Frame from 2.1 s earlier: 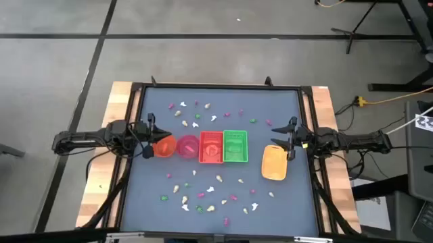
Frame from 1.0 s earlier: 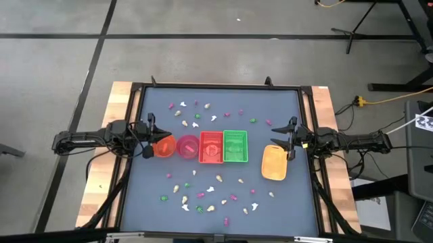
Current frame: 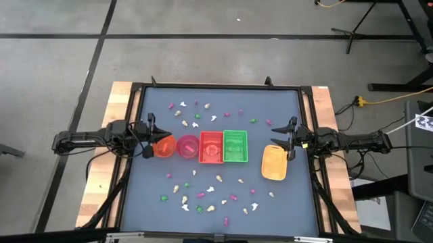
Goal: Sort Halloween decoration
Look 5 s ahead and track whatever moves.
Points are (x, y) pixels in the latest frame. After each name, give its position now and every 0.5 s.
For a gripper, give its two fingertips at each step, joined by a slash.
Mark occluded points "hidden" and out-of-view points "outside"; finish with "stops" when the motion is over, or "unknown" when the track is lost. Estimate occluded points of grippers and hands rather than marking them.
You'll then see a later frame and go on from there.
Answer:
robot's right gripper: (271, 140)/(271, 131) (271, 139)/(272, 131) (276, 124)/(278, 117) (281, 108)/(287, 103) (272, 107)/(278, 104) (270, 113)/(276, 110) (267, 118)/(273, 114) (266, 121)/(272, 117) (265, 123)/(270, 119) stops

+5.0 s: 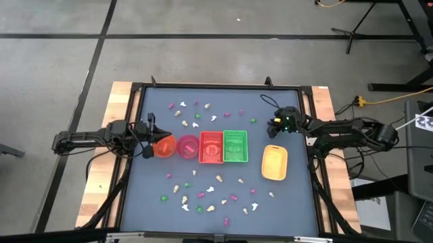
purple Halloween toy: (269, 122) (268, 123) (260, 124) (252, 133) (258, 171) (265, 181) (270, 175) hidden (268, 173) stops
robot's right gripper: (268, 124)/(270, 122) (268, 123)/(269, 122) (258, 118)/(259, 117) (251, 135)/(251, 134) (259, 173)/(258, 172) (266, 185)/(265, 184) (272, 170)/(271, 168) (272, 168)/(272, 165) (272, 170)/(272, 162) (274, 179)/(276, 175) (276, 192)/(278, 187)

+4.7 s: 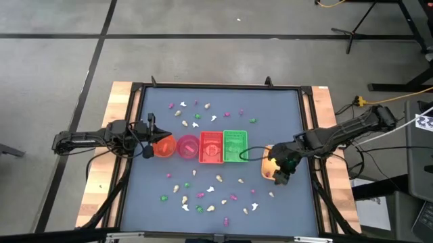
robot's right gripper: (276, 186)/(278, 181) (279, 198)/(282, 194) (278, 200)/(282, 195) (271, 198)/(275, 193) (269, 197)/(273, 192) (268, 196)/(272, 191) (266, 194)/(270, 189) (267, 195)/(271, 190) (269, 195)/(271, 192) (269, 194)/(270, 193) (267, 197)/(268, 195)

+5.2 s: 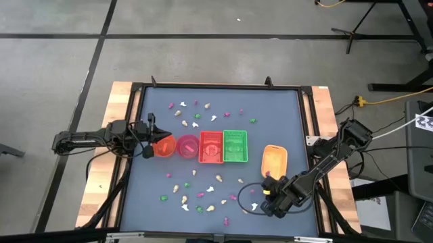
robot's left gripper: (171, 134)/(171, 134) (171, 134)/(171, 134) (171, 134)/(171, 134) (171, 134)/(171, 134) (171, 134)/(171, 134) (171, 134)/(171, 134) (171, 134)/(171, 135) (171, 134)/(169, 141) (177, 144)/(175, 151) (182, 166)/(179, 173) (172, 188)/(170, 194)
robot's right gripper: (266, 199)/(267, 197) (262, 193)/(263, 191) (249, 172)/(249, 169) (243, 151)/(243, 149) (236, 139)/(236, 137) (235, 138)/(235, 134) stops

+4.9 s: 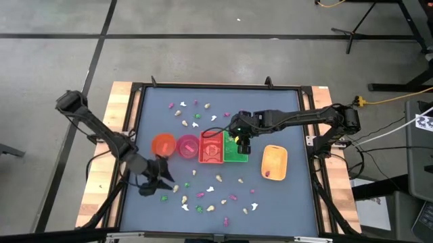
green Halloween toy: (164, 198) (164, 198) (164, 198) (164, 198) (165, 198) (165, 198) (165, 197) (167, 196) (174, 180) (177, 163) (173, 152)
robot's left gripper: (174, 185)/(171, 191) (166, 195)/(163, 201) (165, 195)/(162, 201) (165, 195)/(163, 201) (166, 197)/(163, 203) (166, 198)/(165, 201) (166, 199)/(165, 200) (168, 197)/(167, 199) (176, 183)/(176, 185) (181, 158)/(181, 160) (177, 146)/(177, 148)

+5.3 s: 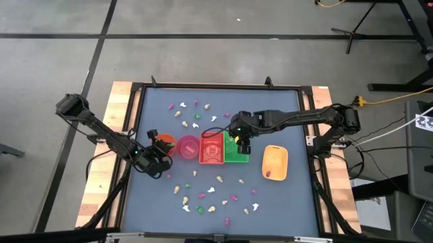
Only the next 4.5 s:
robot's right gripper: (235, 140)/(235, 132) (235, 140)/(235, 132) (235, 139)/(235, 131) (238, 117)/(242, 110) (239, 110)/(244, 105) (238, 110)/(244, 106) (238, 110)/(244, 106) (238, 112)/(244, 108) (239, 114)/(244, 111) (240, 113)/(242, 111)

